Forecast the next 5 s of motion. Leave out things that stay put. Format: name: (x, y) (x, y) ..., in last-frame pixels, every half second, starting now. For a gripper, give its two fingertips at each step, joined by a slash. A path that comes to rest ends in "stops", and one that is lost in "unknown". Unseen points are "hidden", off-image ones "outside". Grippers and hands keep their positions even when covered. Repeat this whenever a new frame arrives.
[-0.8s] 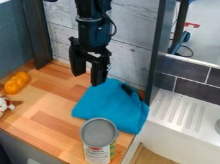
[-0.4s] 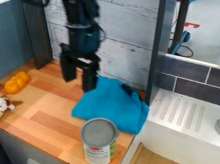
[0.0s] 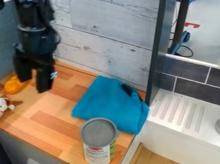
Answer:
white and brown plush toy: (2, 107) (2, 107) (2, 107) (2, 107) (2, 104) (23, 78) (49, 69) (61, 76) (63, 84) (65, 85) (67, 85)
black robot gripper: (25, 80)/(44, 91) (15, 87)/(27, 98) (4, 94)/(10, 104) (0, 104)/(4, 115) (0, 103)/(8, 111) (17, 79)/(30, 85) (41, 71)/(54, 77) (52, 78)/(65, 84) (54, 86)/(67, 92) (49, 81)/(64, 86) (40, 69)/(61, 74)

